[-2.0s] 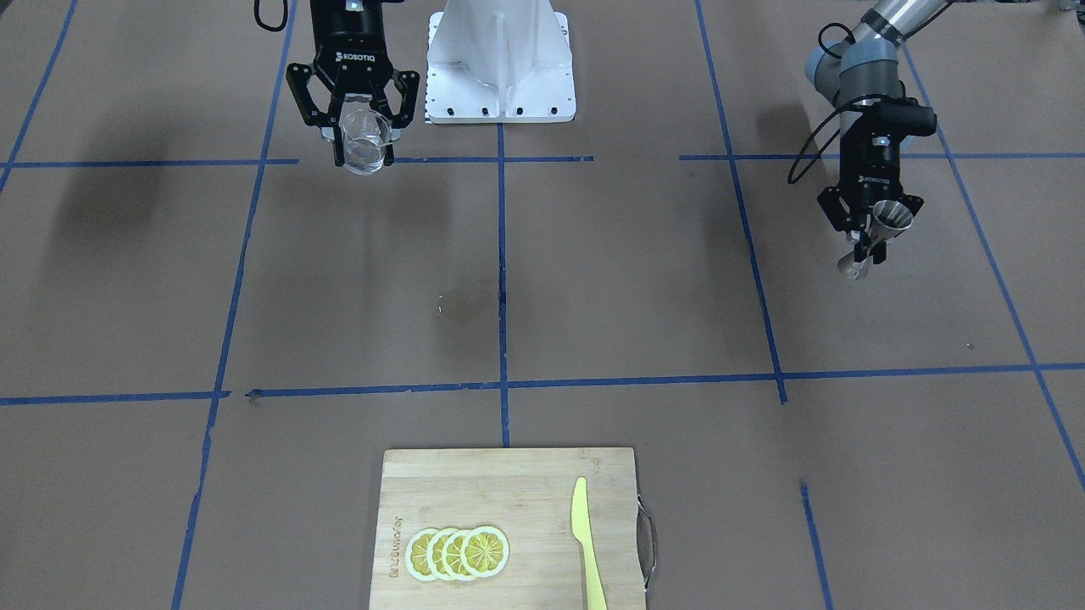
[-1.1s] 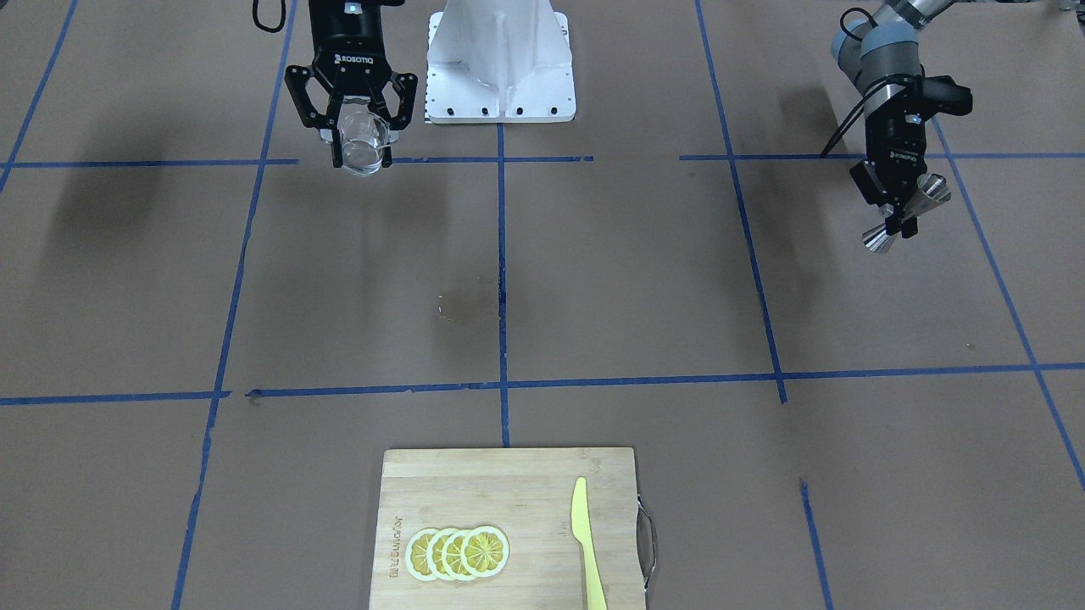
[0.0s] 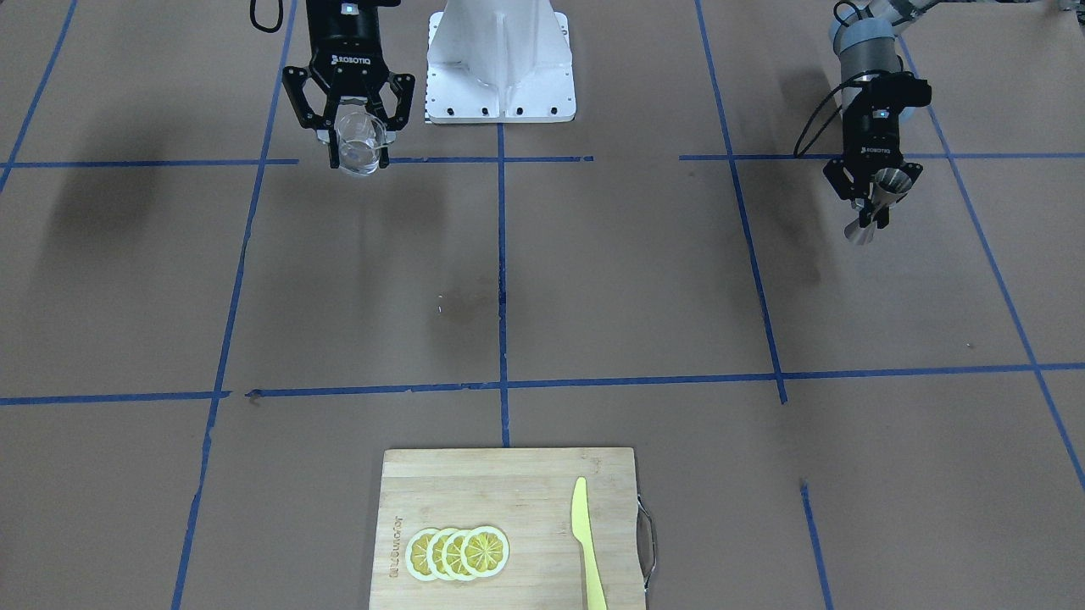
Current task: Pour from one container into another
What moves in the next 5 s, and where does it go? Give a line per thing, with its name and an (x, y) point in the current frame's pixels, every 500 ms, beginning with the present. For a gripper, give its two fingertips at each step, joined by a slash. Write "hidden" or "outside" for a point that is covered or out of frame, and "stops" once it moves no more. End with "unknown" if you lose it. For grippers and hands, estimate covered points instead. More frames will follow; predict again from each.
steel double-cone jigger: (878, 207) (865, 211) (852, 215) (841, 219) stops
robot's left gripper: (881, 228)/(867, 227) (860, 234)/(846, 233) (854, 237)/(840, 236) (840, 240)/(827, 238) (838, 244)/(825, 242) (836, 246)/(824, 244) (835, 247)/(822, 244) (839, 246)/(812, 241) (858, 238)/(802, 227) (870, 231)/(815, 219) (864, 215)/(811, 201)

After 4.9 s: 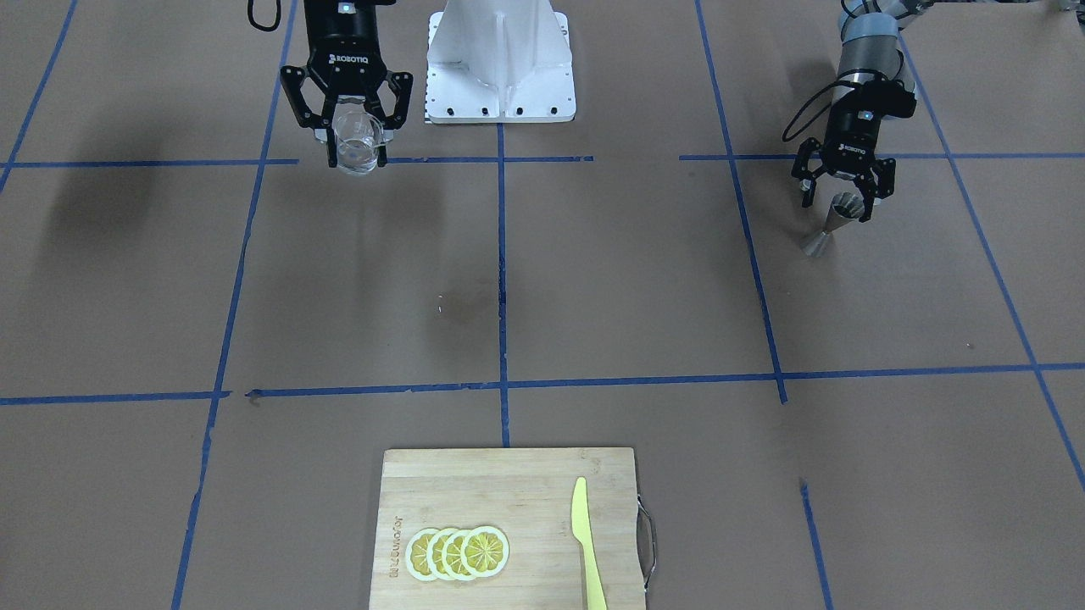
clear glass cup: (354, 139) (354, 139) (354, 139) (354, 140) (354, 140) (354, 147) (353, 161) (337, 192) (295, 237) (250, 261) (245, 263)
robot's left gripper: (863, 222)/(809, 209) (883, 202)/(830, 188) (929, 197)/(875, 183) (961, 200)/(908, 187) (995, 214)/(938, 202) (1002, 263)/(940, 254) (1042, 322)/(971, 314) outside/(1033, 356) outside outside outside
robot's right gripper: (379, 157)/(336, 158) (379, 157)/(336, 158) (379, 157)/(336, 158) (379, 157)/(336, 158) (379, 157)/(336, 158) (381, 158)/(338, 160) (381, 168)/(338, 170) (376, 210)/(336, 213) (321, 258)/(285, 262) (272, 282)/(237, 286) (257, 286)/(222, 288)

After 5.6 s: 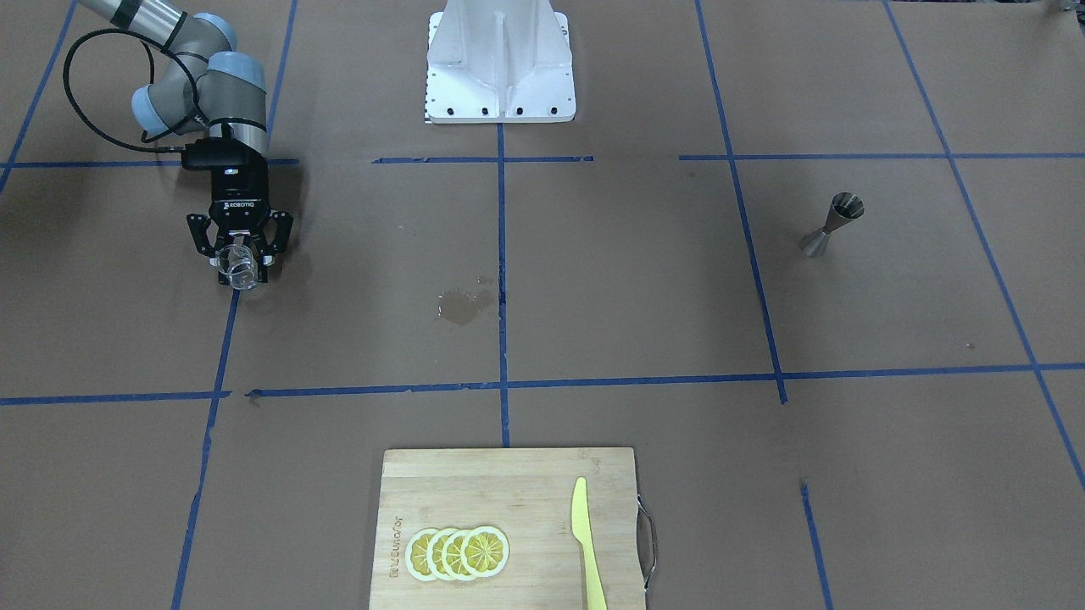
robot's right gripper: (263, 285)/(229, 287) (268, 282)/(235, 284) (272, 278)/(236, 281) (295, 255)/(236, 262) (305, 234)/(247, 244) (291, 207)/(235, 221) (216, 205)/(159, 220) (165, 245)/(103, 259) (109, 311)/(36, 325) outside outside

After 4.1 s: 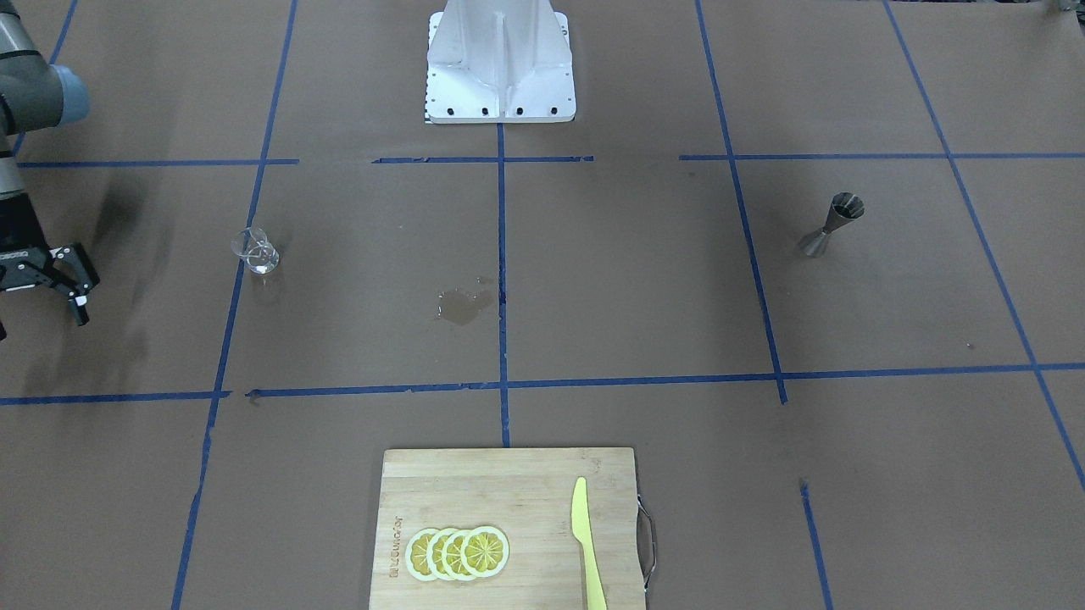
robot's right gripper: (81, 329)/(5, 345) outside outside outside outside outside outside outside outside outside outside

